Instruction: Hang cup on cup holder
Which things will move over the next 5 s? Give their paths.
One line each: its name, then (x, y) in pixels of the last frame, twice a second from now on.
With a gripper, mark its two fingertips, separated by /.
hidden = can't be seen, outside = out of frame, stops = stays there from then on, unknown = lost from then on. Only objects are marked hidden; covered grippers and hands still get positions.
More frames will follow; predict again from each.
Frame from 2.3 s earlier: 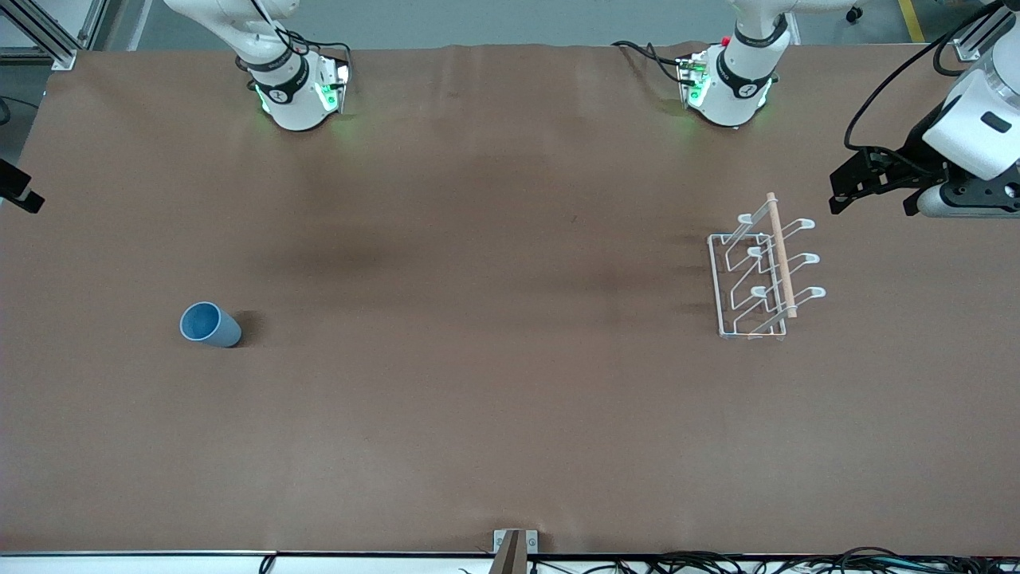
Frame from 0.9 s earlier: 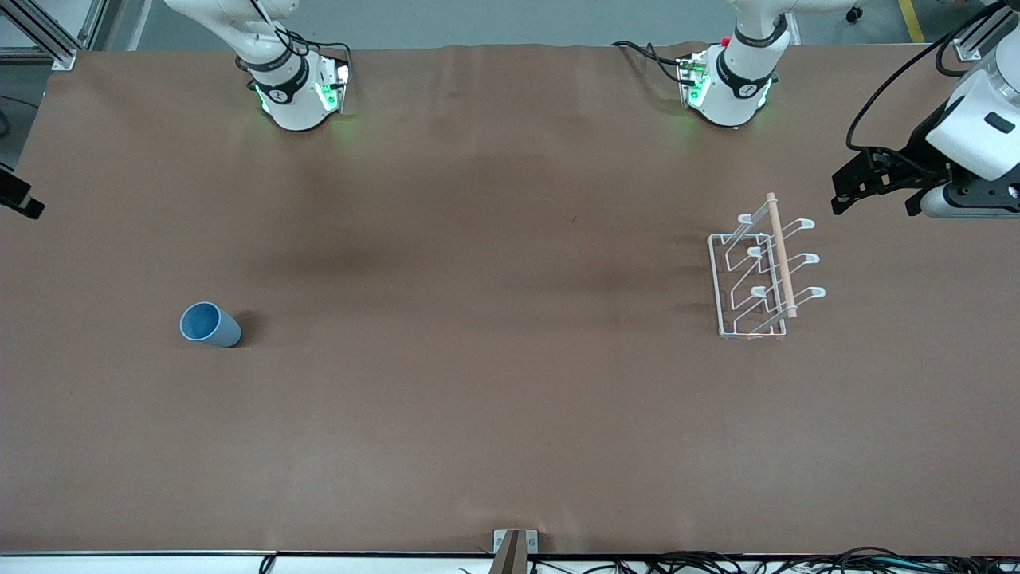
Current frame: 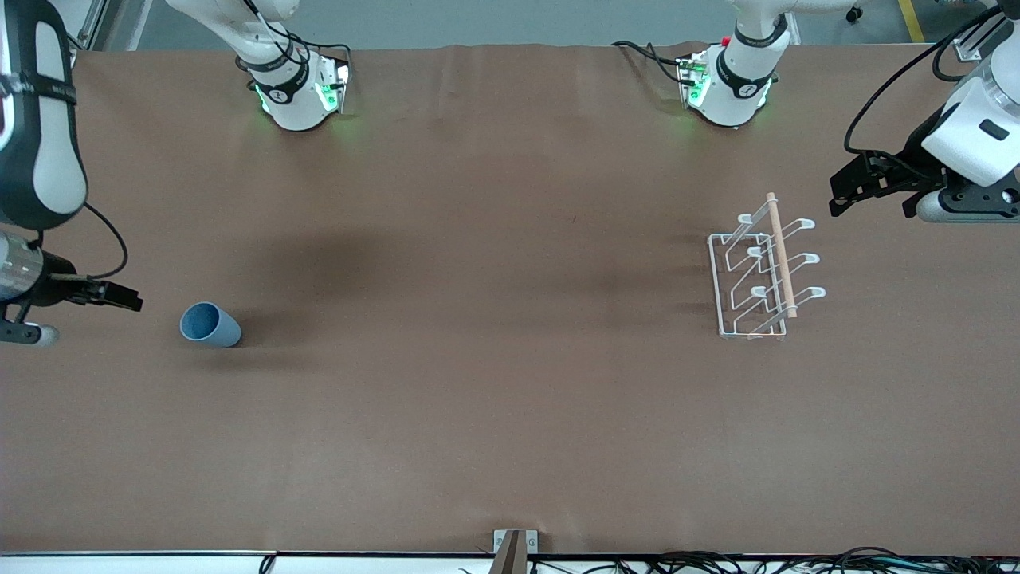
blue cup: (210, 325) (210, 325) (210, 325) (210, 325) (204, 325) (192, 303) (220, 269) (315, 239) (395, 213) (441, 205) (486, 197)
robot's left gripper: (836, 210)/(904, 211) (835, 211)/(903, 211) (834, 211)/(902, 212) (834, 211)/(901, 212) (834, 211)/(901, 212) (834, 211)/(901, 212) (833, 211)/(901, 212) (834, 211)/(902, 212) (823, 205)/(892, 211) (761, 168)/(825, 204) (672, 128)/(717, 176)
robot's right gripper: (87, 299)/(137, 305) (133, 318)/(179, 319) (150, 331)/(194, 331) (174, 329)/(202, 328) (187, 329)/(189, 329) (143, 311)/(145, 311) (199, 273)/(201, 273) (307, 248)/(308, 247) (389, 213)/(390, 212) (461, 200)/(462, 199) (480, 198)/(480, 198)

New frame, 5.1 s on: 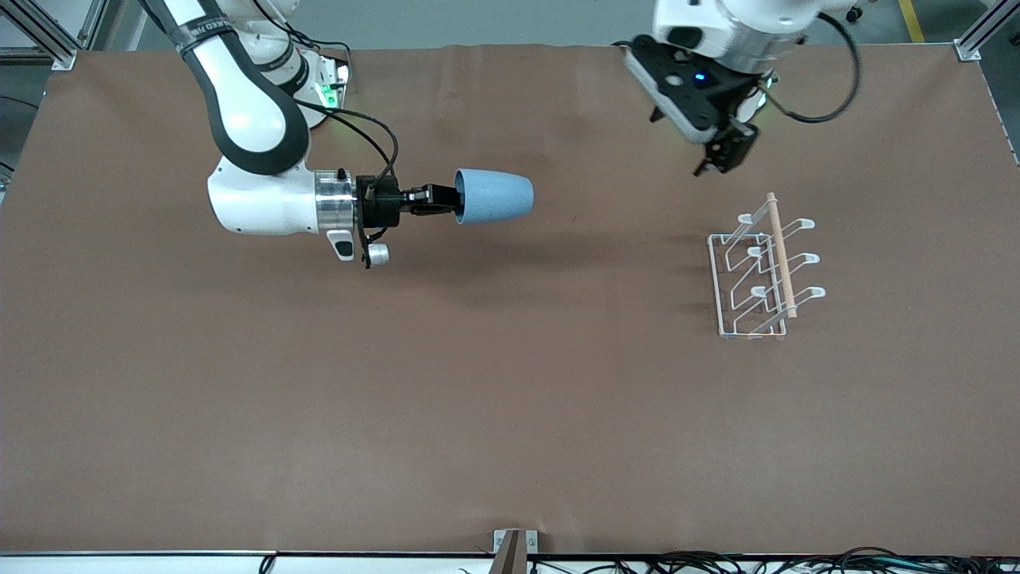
blue cup: (494, 196) (497, 197) (497, 199) (499, 198) (503, 198) (505, 198) (505, 199) (549, 206) (617, 210) (691, 230) (741, 252)
robot's left gripper: (657, 122)/(698, 171) (561, 139)/(582, 191) (537, 157)/(549, 209) (523, 174)/(533, 225) (500, 176)/(507, 226) (499, 184)/(504, 225) (499, 185)/(504, 225) (533, 189)/(538, 229) (625, 192)/(628, 231) (701, 221)/(700, 260) (755, 240)/(752, 280)
robot's right gripper: (481, 200)/(482, 199) (484, 201)/(484, 200) (484, 202)/(485, 202) (486, 202)/(487, 201) (494, 198)/(495, 197) (493, 200)/(494, 200) (490, 201)/(496, 198) (438, 226)/(452, 218) (316, 257)/(344, 252) (155, 280)/(206, 280) (15, 243)/(81, 257)

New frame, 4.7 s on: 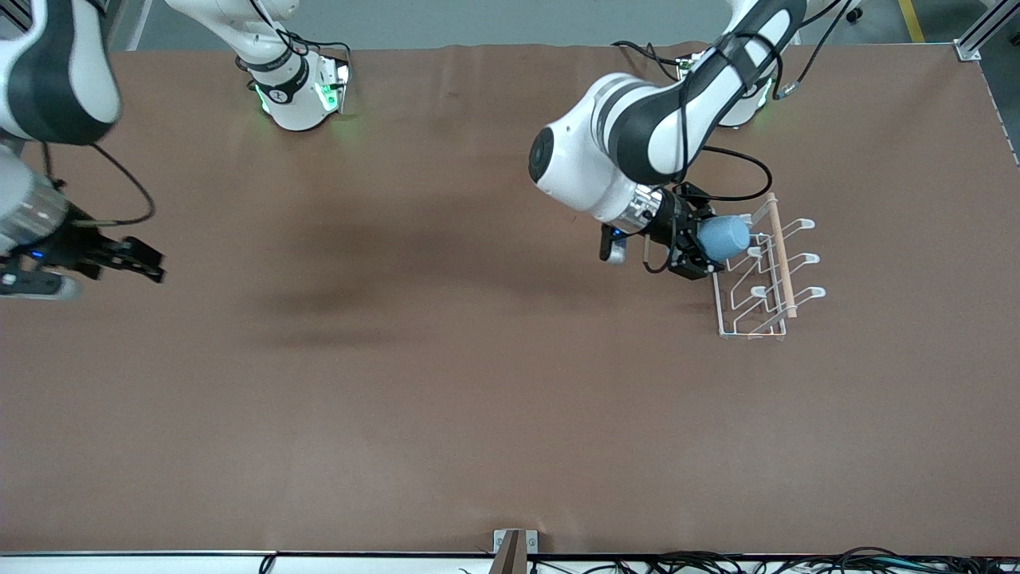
blue cup: (717, 239) (754, 259) (773, 275) (774, 284) (768, 286) (765, 287) (756, 291) (748, 297) stops
robot's left gripper: (726, 227)/(725, 267) (770, 245)/(766, 285) (799, 261)/(795, 301) (794, 270)/(790, 308) (789, 271)/(786, 308) (782, 273)/(780, 309) (782, 269)/(782, 312) (790, 269)/(801, 311) (786, 257)/(821, 293) (760, 253)/(815, 277) (787, 243)/(860, 253)
robot's right gripper: (95, 272)/(153, 275) (4, 215)/(70, 232) outside/(51, 209) outside/(58, 210) stops

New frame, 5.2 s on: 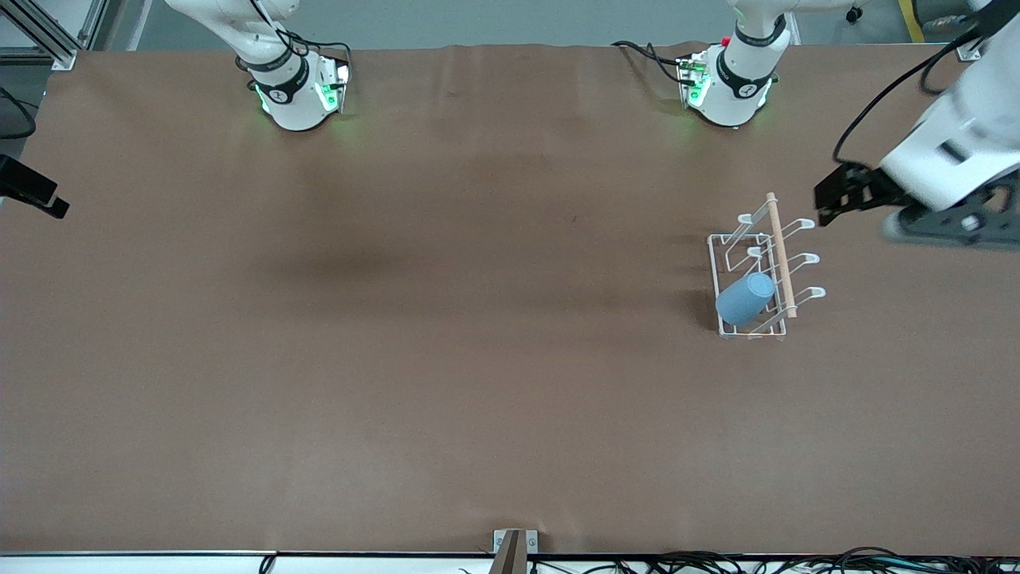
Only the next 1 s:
robot's left gripper: (823, 220)/(898, 226) (850, 167)/(926, 169) (871, 168)/(942, 170)

